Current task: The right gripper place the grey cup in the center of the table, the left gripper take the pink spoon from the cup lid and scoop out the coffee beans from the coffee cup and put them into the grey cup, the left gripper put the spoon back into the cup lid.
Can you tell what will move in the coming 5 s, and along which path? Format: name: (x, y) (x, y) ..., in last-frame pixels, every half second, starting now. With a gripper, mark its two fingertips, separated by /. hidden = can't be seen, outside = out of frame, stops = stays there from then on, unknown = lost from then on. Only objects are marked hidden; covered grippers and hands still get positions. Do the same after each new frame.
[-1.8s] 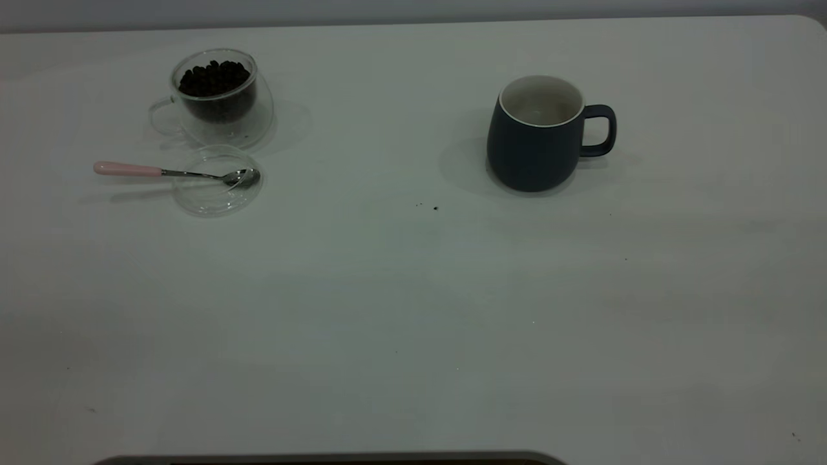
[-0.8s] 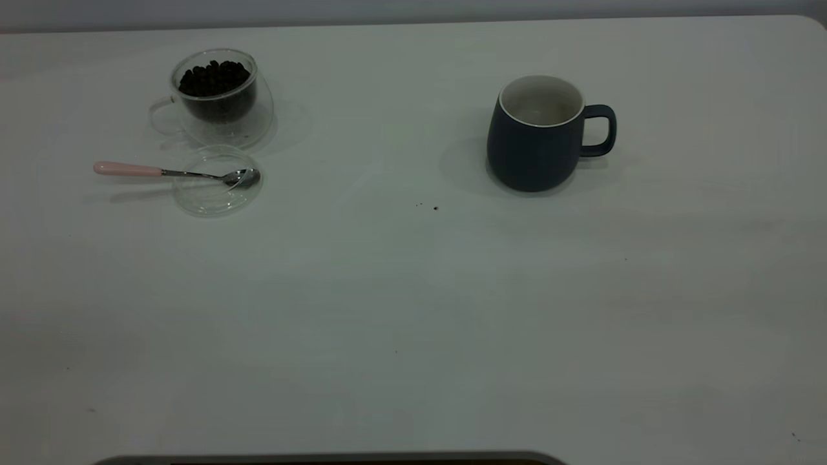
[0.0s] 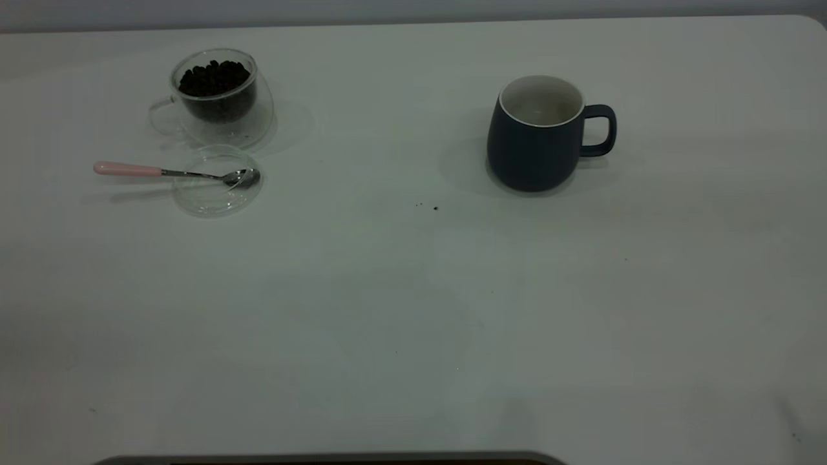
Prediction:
dark grey mug: (543, 133) (543, 133) (543, 133) (543, 133) (507, 135) (445, 138) (434, 138) stops
robot's right gripper: outside outside (698, 57)/(717, 15) (627, 118)/(625, 78) (585, 152)/(582, 114) (487, 165)/(487, 126) (543, 133)/(548, 100) (703, 62)/(744, 53) outside outside outside

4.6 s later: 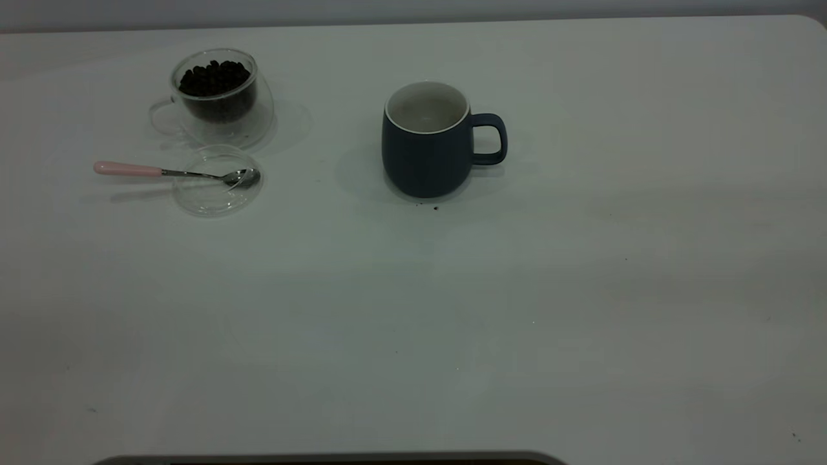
robot's left gripper: outside outside outside outside outside outside outside outside/(20, 111) (19, 151)/(50, 126) (84, 145)/(111, 121) (119, 164)/(143, 138)

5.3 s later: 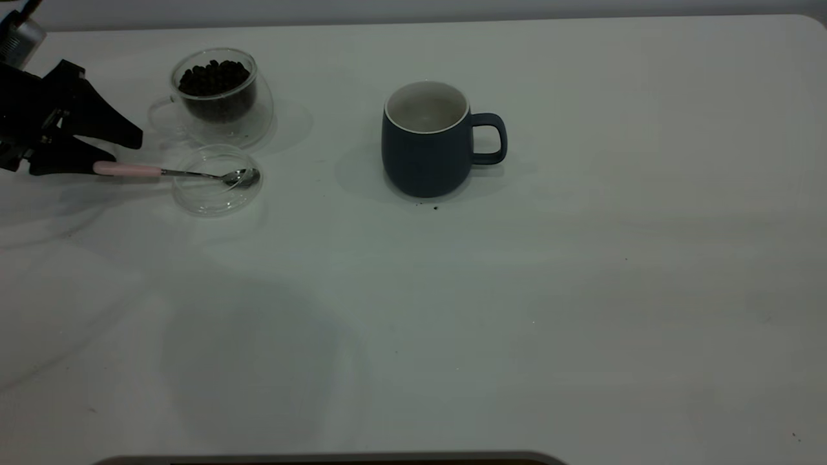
pink-handled spoon: (177, 173) (177, 173) (177, 173) (177, 173) (176, 172) (161, 157) (148, 95) (135, 26) (138, 26) (146, 62) (154, 73)
robot's left gripper: (128, 161)/(153, 135) (144, 160)/(169, 135) (141, 168)/(166, 146) (148, 185)/(172, 162) (150, 183)/(171, 163) (145, 157)/(149, 151) (109, 115)/(111, 109) (102, 8)/(103, 1) (122, 29)/(124, 23) (129, 60)/(132, 55) (138, 73)/(141, 69)

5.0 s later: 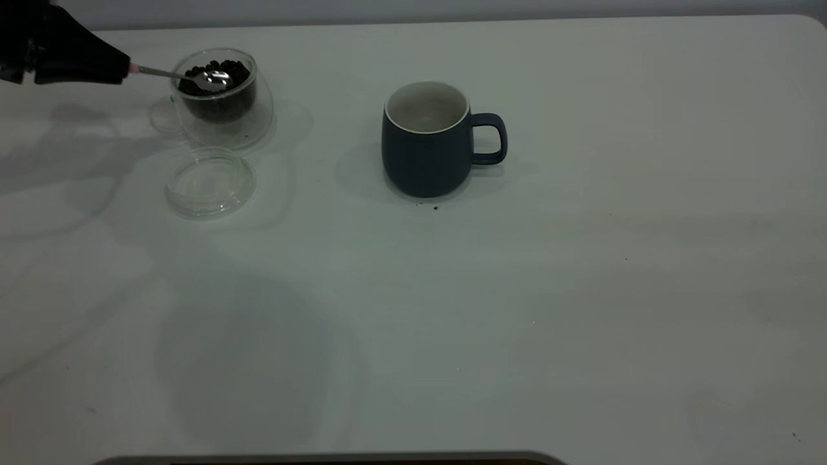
pink-handled spoon: (152, 72) (167, 80) (173, 85) (176, 85) (169, 82) (151, 79) (151, 67) (152, 57) (151, 54) (149, 50) (169, 34)
spoonful of coffee beans: (222, 80) (224, 81) (227, 83) (229, 83) (225, 81) (217, 78) (217, 66) (218, 56) (216, 53) (215, 50) (235, 33)
robot's left gripper: (137, 71)/(140, 67) (150, 75)/(153, 71) (159, 94)/(162, 88) (163, 88)/(166, 81) (153, 87)/(156, 80) (131, 84)/(132, 77) (131, 82)/(132, 75) (133, 66)/(134, 57) (133, 66)/(134, 57) (133, 64)/(134, 55) (139, 41)/(140, 31)

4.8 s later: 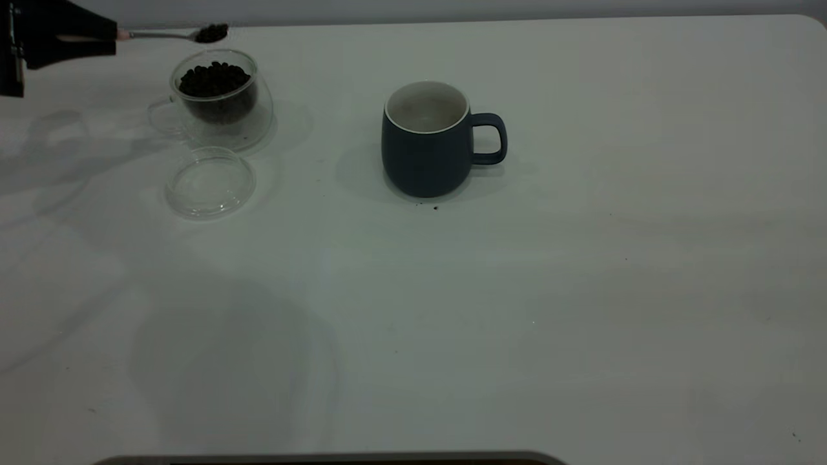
pink-handled spoon: (145, 35) (201, 34) (279, 37) (333, 46) (346, 49) (357, 66) (363, 72) (267, 38) (197, 19) (165, 23) (134, 27)
spoonful of coffee beans: (212, 32) (267, 34) (346, 41) (400, 52) (413, 54) (423, 87) hidden hidden hidden hidden hidden
robot's left gripper: (127, 43)/(128, 34) (186, 42)/(187, 33) (259, 44)/(261, 35) (312, 54)/(315, 45) (317, 56)/(319, 48) (328, 70)/(330, 65) (339, 75)/(342, 73) (263, 18)/(264, 13) (165, 42)/(168, 35) outside (88, 10)/(91, 2)

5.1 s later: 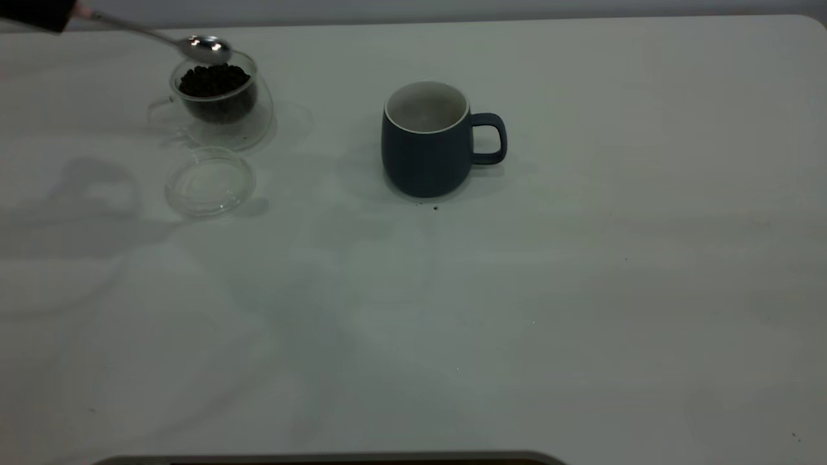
pink-handled spoon: (129, 27) (129, 95) (128, 163) (140, 167) (152, 172) (166, 178) stops
robot's left gripper: (73, 24)/(76, 16) (57, 135)/(60, 128) (107, 164)/(110, 157) (131, 177)/(134, 171) (135, 176)/(138, 169) (130, 182)/(141, 159) (107, 127)/(118, 103) outside outside outside outside

